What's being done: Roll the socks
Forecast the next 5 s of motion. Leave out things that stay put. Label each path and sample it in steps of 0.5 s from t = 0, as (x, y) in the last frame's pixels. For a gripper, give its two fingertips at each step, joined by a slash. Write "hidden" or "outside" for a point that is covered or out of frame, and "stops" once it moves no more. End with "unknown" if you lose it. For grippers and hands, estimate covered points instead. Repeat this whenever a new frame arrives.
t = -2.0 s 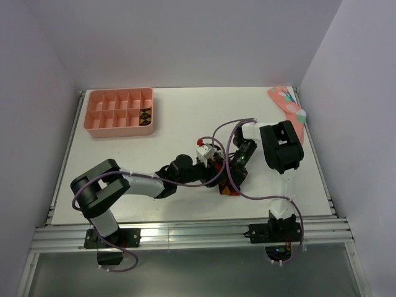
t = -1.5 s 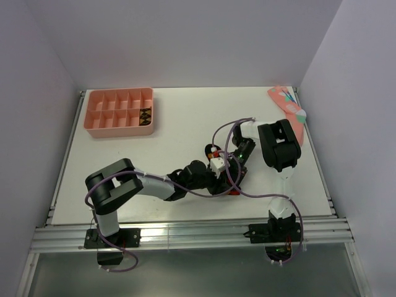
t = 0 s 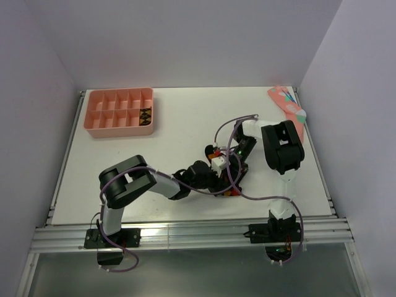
robot's left gripper: (231, 188)/(231, 188) (230, 187)/(230, 188) (226, 184)/(226, 184) (223, 183)/(223, 183) (222, 183)/(222, 183) (221, 184)/(221, 184) (221, 184)/(221, 184) (217, 177)/(220, 177) (211, 170)/(214, 170) (222, 171)/(226, 175) (223, 175)/(227, 180)
robot's right gripper: (231, 187)/(235, 185) (231, 165)/(236, 163) (246, 156)/(251, 153) (238, 175)/(241, 168) (231, 187)/(231, 178) (227, 191)/(227, 183) (226, 189)/(226, 186) (227, 187)/(227, 185) (229, 185)/(230, 183) stops

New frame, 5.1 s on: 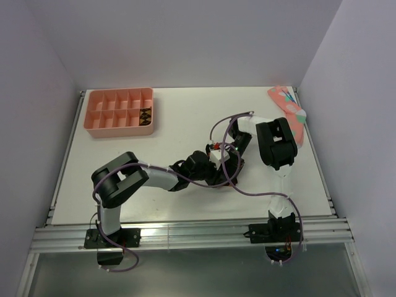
black red and orange argyle socks: (223, 166) (224, 167) (226, 169) (226, 171) (225, 174) stops
robot's left gripper: (224, 175)/(227, 180) (229, 179)/(229, 179) (228, 179)/(228, 179) (225, 180)/(225, 180) (224, 187)/(224, 187) (222, 188)/(222, 188) (221, 187)/(221, 187) (218, 185)/(220, 184) (216, 172)/(218, 171) (203, 171)/(205, 170) (216, 171)/(220, 174)
robot's right gripper: (231, 182)/(232, 181) (233, 183)/(235, 182) (232, 172)/(236, 168) (240, 165)/(244, 158) (232, 186)/(232, 176) (228, 195)/(227, 185) (225, 193)/(225, 187) (223, 192)/(223, 188) (222, 191)/(222, 188) (224, 189)/(225, 187) (227, 188)/(227, 187)

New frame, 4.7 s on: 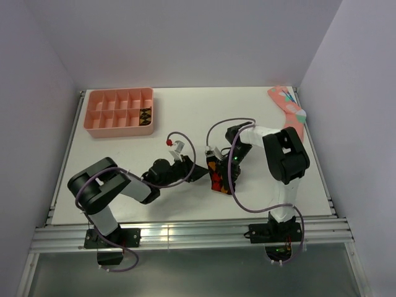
black red and orange argyle socks: (221, 174) (223, 174) (225, 174) (226, 174) (227, 175) (229, 177) (229, 178) (229, 178) (229, 178) (229, 181) (228, 184)
robot's left gripper: (206, 169)/(208, 170) (217, 176)/(221, 180) (219, 177)/(223, 183) (222, 181)/(226, 187) (228, 184)/(230, 189) (230, 187)/(230, 187) (229, 187)/(229, 187) (229, 187)/(229, 187) (229, 187)/(229, 187) (229, 191)/(229, 191) (229, 195)/(229, 195)
robot's right gripper: (225, 189)/(226, 187) (228, 188)/(228, 187) (230, 189)/(231, 188) (230, 189)/(231, 188) (231, 189)/(232, 188) (232, 188)/(235, 186) (227, 164)/(233, 161) (222, 161)/(229, 158) (221, 163)/(224, 161) (228, 160)/(230, 159) (230, 156)/(232, 155)

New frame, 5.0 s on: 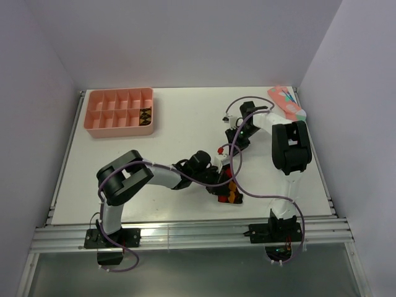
black red and orange argyle socks: (228, 184) (226, 183) (222, 181) (220, 182) (219, 182) stops
robot's left gripper: (229, 195)/(229, 195) (224, 192)/(224, 192) (222, 191)/(222, 191) (219, 191)/(219, 191) (217, 191)/(217, 191) (216, 191)/(216, 191) (215, 192)/(215, 192) (212, 181)/(215, 181) (201, 171)/(204, 171) (211, 173)/(215, 176) (211, 182)/(216, 187)
robot's right gripper: (230, 156)/(232, 155) (243, 147)/(247, 146) (243, 168)/(245, 161) (234, 193)/(232, 178) (228, 199)/(225, 183) (224, 201)/(221, 187) (220, 197)/(220, 192) (219, 196)/(219, 192) (219, 194)/(219, 191) (220, 191)/(221, 190) (223, 190)/(224, 189)

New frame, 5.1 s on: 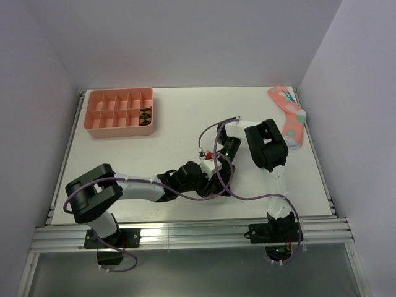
black red and orange argyle socks: (217, 181) (218, 181) (219, 181) (222, 181) (224, 182) (223, 185) (221, 188) (218, 191) (217, 192) (215, 192) (213, 191)
robot's left gripper: (211, 182)/(216, 187) (214, 182)/(218, 190) (215, 182)/(220, 191) (221, 189)/(221, 189) (223, 190)/(223, 190) (222, 191)/(222, 191) (218, 198)/(218, 198) (217, 198)/(217, 198) (216, 198)/(216, 198) (215, 198)/(215, 198) (209, 190)/(211, 189)
robot's right gripper: (223, 189)/(224, 188) (224, 189)/(225, 188) (224, 189)/(225, 188) (227, 190)/(228, 189) (225, 184)/(230, 181) (234, 158)/(238, 153) (235, 180)/(236, 168) (229, 199)/(226, 184) (224, 206)/(221, 194) (220, 203)/(219, 195) (217, 198)/(216, 192)

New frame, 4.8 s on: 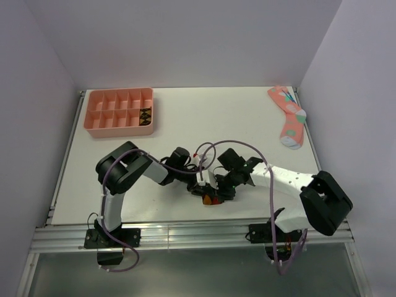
black red and orange argyle socks: (213, 192) (212, 190) (212, 187) (215, 186) (217, 187) (219, 187) (220, 187) (222, 188) (224, 190) stops
robot's left gripper: (211, 196)/(213, 195) (206, 182)/(209, 181) (198, 175)/(202, 176) (205, 179)/(211, 184) (209, 185)/(215, 194) (212, 185)/(217, 194) (216, 184)/(221, 193) (221, 188)/(223, 192) (221, 189)/(224, 192) stops
robot's right gripper: (218, 200)/(217, 194) (217, 197)/(217, 192) (217, 193)/(218, 190) (220, 191)/(221, 190) (223, 190)/(224, 189) (224, 189)/(225, 188) (224, 189)/(225, 188) (226, 190)/(227, 189) (224, 183)/(228, 180) (234, 159)/(239, 155) (244, 173)/(247, 162)

